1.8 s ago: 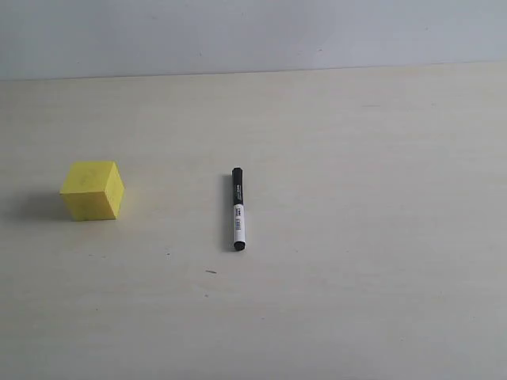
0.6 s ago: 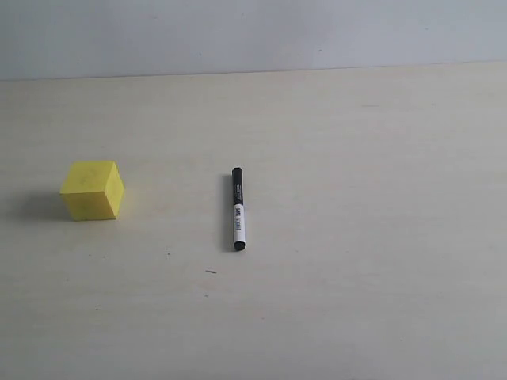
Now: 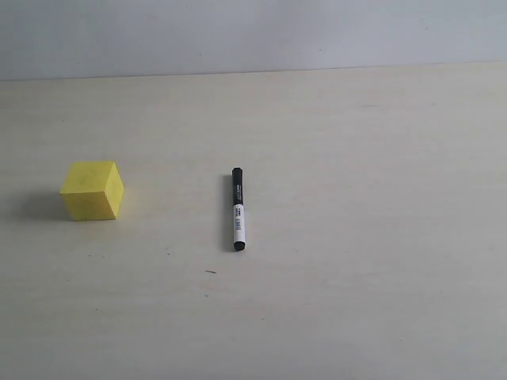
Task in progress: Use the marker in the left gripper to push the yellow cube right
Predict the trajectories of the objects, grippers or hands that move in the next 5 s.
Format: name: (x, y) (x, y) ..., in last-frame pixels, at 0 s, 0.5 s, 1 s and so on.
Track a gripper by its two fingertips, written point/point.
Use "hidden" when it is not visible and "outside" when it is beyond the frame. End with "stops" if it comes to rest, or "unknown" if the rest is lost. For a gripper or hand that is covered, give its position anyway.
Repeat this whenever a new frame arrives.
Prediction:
black and white marker: (238, 209) (238, 209) (238, 209) (238, 209) (238, 209) (238, 210) (238, 211) (87, 129) (43, 133) (26, 158) (9, 184)
robot's left gripper: outside (185, 185)/(186, 185) (244, 203)/(245, 203) (226, 211)/(253, 215) (227, 216)/(255, 218) (226, 225)/(253, 228) (233, 231)/(248, 233) (133, 134)/(150, 142) outside outside outside

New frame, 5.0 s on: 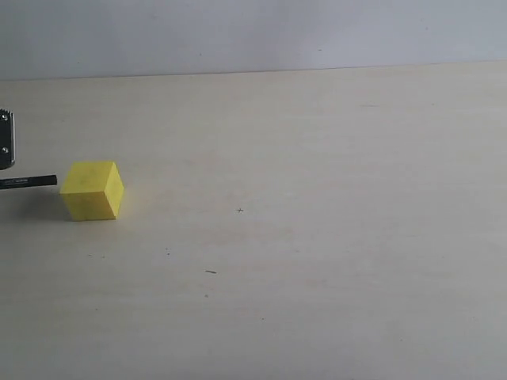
black and white marker: (9, 184) (24, 192) (38, 200) (53, 205) (72, 198) (94, 193) (130, 193) (143, 195) (149, 194) (154, 181) (140, 183)
yellow cube: (93, 191) (108, 190) (124, 190) (140, 189) (158, 189) (184, 186) (209, 186) (218, 187) (223, 185) (233, 181) (235, 180)
robot's left gripper: outside outside (36, 192)/(33, 206) (28, 199)/(24, 212) (55, 196)/(53, 209) (95, 186)/(93, 199) (93, 185)/(90, 199) (112, 197)/(109, 211) (131, 184)/(129, 198) (136, 170)/(134, 184) (109, 197)/(110, 211)

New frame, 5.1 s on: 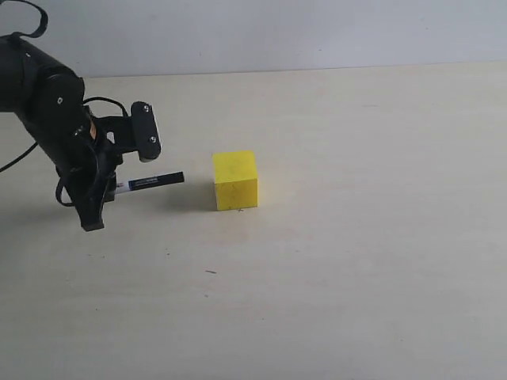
black and white marker: (136, 184) (145, 184) (181, 188) (197, 188) (201, 185) (217, 181) (235, 177) (252, 175) (263, 182) (275, 187) (274, 186)
yellow cube: (235, 180) (235, 180) (259, 180) (265, 180) (279, 180) (293, 177) (306, 172) (321, 168) (344, 167) (351, 167) (353, 167)
robot's left gripper: (109, 189)/(110, 202) (117, 187)/(118, 200) (156, 188)/(156, 201) (170, 187)/(169, 200) (159, 194)/(158, 208) (186, 187)/(187, 200) (219, 193)/(220, 206) (212, 184)/(214, 196) (250, 183)/(251, 196) (252, 184)/(253, 197) (245, 194)/(247, 207)

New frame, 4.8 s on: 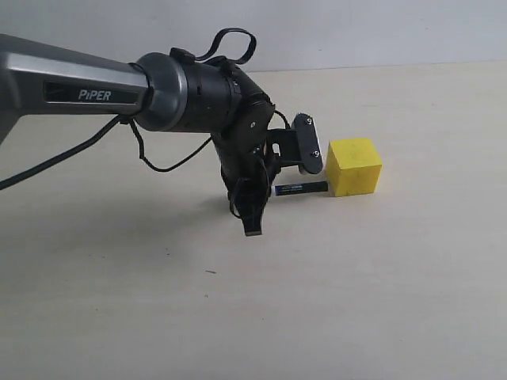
black and white marker: (283, 190) (260, 180) (238, 171) (220, 166) (220, 182) (220, 198) (220, 201) (221, 202) stops
robot's left gripper: (257, 191)/(259, 204) (233, 176)/(238, 189) (205, 154)/(219, 161) (220, 187)/(237, 187) (209, 223)/(224, 222) (215, 225)/(230, 224) (217, 223)/(232, 222) (216, 229)/(231, 228) (210, 229)/(241, 227) (237, 149)/(239, 150) (103, 70)/(104, 70)

